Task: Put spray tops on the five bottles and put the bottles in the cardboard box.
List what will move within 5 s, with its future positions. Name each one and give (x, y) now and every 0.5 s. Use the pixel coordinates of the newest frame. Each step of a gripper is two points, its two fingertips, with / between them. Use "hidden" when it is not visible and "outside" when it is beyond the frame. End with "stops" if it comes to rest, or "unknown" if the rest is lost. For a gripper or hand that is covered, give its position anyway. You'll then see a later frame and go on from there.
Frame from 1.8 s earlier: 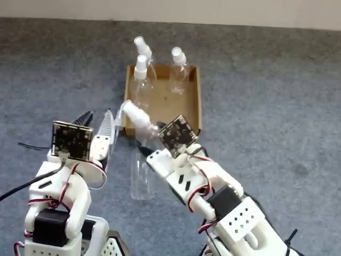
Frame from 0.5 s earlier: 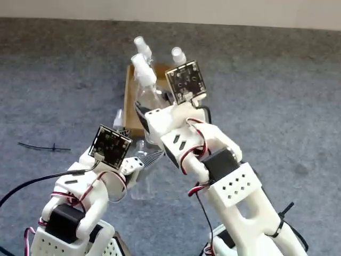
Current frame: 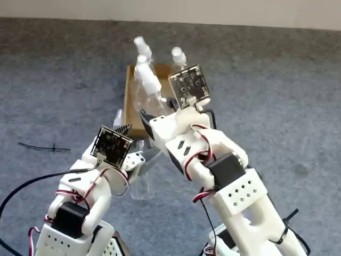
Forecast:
clear bottle with white spray top: (157, 105) (162, 102) (165, 101) (160, 108) (161, 106) (176, 88) (181, 94) (181, 100) (180, 96) (180, 95) (180, 93)
left gripper: (131, 125)/(161, 148) (129, 125)/(162, 145) (128, 125)/(162, 144) (130, 127)/(161, 150) (124, 123)/(157, 141) (109, 124)/(139, 131) (96, 122)/(127, 125) (90, 121)/(120, 122) stops
right gripper: (141, 110)/(167, 99) (145, 107)/(172, 97) (148, 107)/(175, 97) (144, 113)/(171, 101) (144, 110)/(171, 99) (160, 89)/(187, 81) (165, 93)/(190, 86) (165, 99)/(189, 92) (164, 97)/(188, 89) (165, 95)/(189, 88) (166, 92)/(190, 86)

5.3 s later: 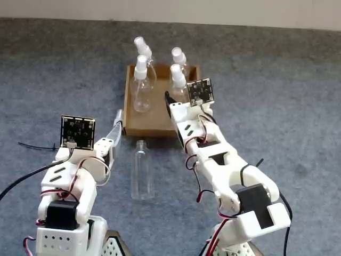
left gripper: (90, 121)/(120, 122) (90, 121)/(121, 122) (91, 121)/(121, 123) (91, 121)/(121, 123) (91, 121)/(121, 123) (91, 121)/(121, 123) (91, 121)/(121, 123) (91, 121)/(121, 123) (91, 121)/(121, 123) (64, 123)/(93, 120) (43, 123)/(72, 117)
right gripper: (167, 91)/(191, 85) (169, 90)/(193, 85) (172, 90)/(194, 85) (170, 90)/(199, 84) (170, 90)/(211, 84) (170, 90)/(212, 84) (170, 87)/(216, 82) (169, 76)/(218, 70) (158, 108)/(204, 92) (138, 161)/(178, 137) (140, 178)/(177, 155)

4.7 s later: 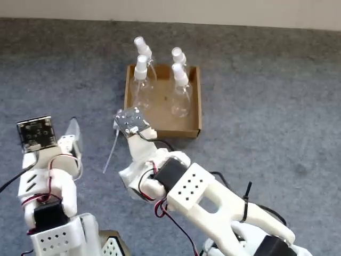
clear plastic bottle: (142, 172) (142, 172) (141, 172) (141, 172) (140, 172) (148, 168) (199, 147) (233, 136) (242, 141) (248, 145) (247, 146)
left gripper: (45, 124)/(75, 118) (41, 123)/(70, 117) (37, 122)/(65, 116) (34, 124)/(62, 117) (33, 137)/(60, 129) (24, 140)/(49, 132) (48, 132)/(76, 129) (68, 124)/(97, 126) (82, 118)/(109, 122) (95, 113)/(119, 118) (101, 116)/(123, 121)
right gripper: (129, 180)/(167, 155) (146, 176)/(184, 154) (163, 173)/(202, 153) (168, 171)/(207, 153) (132, 176)/(167, 157) (135, 172)/(160, 156) (185, 150)/(209, 140) (219, 137)/(242, 132) (230, 139)/(252, 136) (236, 142)/(257, 139) (236, 143)/(257, 140)

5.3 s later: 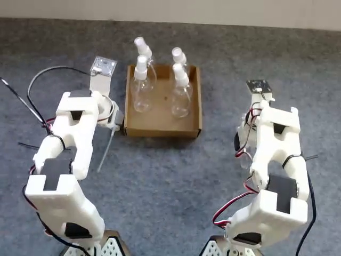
clear plastic bottle: (247, 146) (249, 150) (252, 154) (254, 155) (254, 155) (253, 154) (251, 153) hidden (196, 146) (176, 167) (170, 175)
white spray top with tube: (112, 134) (107, 140) (103, 145) (101, 152) (101, 156) (101, 157) (101, 157) (101, 157) (96, 141) (88, 101) (116, 88)
left gripper: (101, 122)/(122, 127) (101, 127)/(117, 132) (101, 133)/(112, 138) (100, 142)/(109, 145) (99, 148)/(108, 150) (99, 149)/(108, 151) (99, 149)/(108, 151) (99, 149)/(108, 151) (93, 130)/(103, 131) (82, 89)/(100, 89) (112, 67)/(134, 73)
right gripper: (236, 143)/(257, 140) (238, 151)/(259, 147) (240, 158)/(262, 153) (243, 162)/(264, 156) (243, 162)/(264, 156) (240, 160)/(262, 155) (237, 158)/(259, 154) (234, 122)/(258, 117) (181, 146)/(203, 133) (156, 163)/(177, 146) (147, 168)/(167, 151)

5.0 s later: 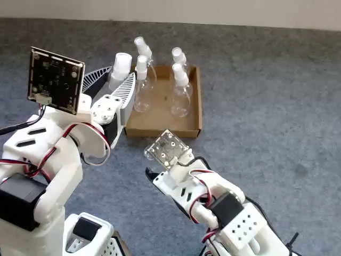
clear plastic bottle: (170, 175) (169, 172) (169, 173) (174, 168) (177, 165) (176, 164) (175, 163) stops
white spray top with tube: (116, 88) (107, 98) (172, 101) (177, 101) (181, 104) (175, 105) (163, 116) (161, 143) stops
left gripper: (112, 67)/(134, 73) (100, 79)/(124, 84) (170, 79)/(191, 89) (176, 80)/(197, 89) (181, 85)/(201, 93) (172, 86)/(190, 94) (158, 100)/(176, 106) (151, 103)/(173, 110) (133, 111)/(142, 113) (148, 114)/(153, 116) (149, 113)/(154, 115)
right gripper: (147, 168)/(167, 151) (142, 162)/(161, 145) (142, 168)/(163, 148) (149, 165)/(171, 145) (154, 163)/(176, 144) (152, 161)/(174, 141) (150, 156)/(170, 139) stops

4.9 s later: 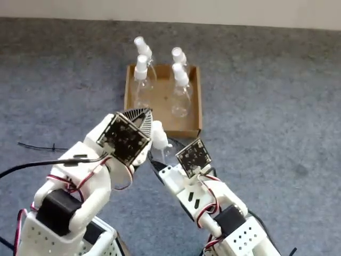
clear plastic bottle: (174, 162) (174, 163) (182, 155) (182, 141) (157, 113) (158, 124) (160, 131) (164, 109) (160, 106) (157, 109) (156, 109)
white spray top with tube: (161, 142) (162, 145) (173, 135) (175, 118) (151, 87) (155, 103) (160, 113) (166, 92) (161, 90) (158, 94) hidden
left gripper: (147, 108)/(151, 110) (158, 130)/(163, 132) (138, 130)/(143, 133) (122, 131)/(133, 137) (121, 132)/(156, 150) (121, 133)/(155, 150) (117, 133)/(152, 148) (87, 125)/(121, 128) (74, 122)/(107, 121) stops
right gripper: (150, 154)/(169, 138) (150, 155)/(169, 139) (159, 141)/(182, 129) (161, 125)/(186, 116) (137, 105)/(163, 92) (139, 113)/(165, 103) (141, 117)/(169, 109) (147, 96)/(174, 90) (144, 94)/(169, 88) (143, 102)/(167, 95) (143, 108)/(165, 100)

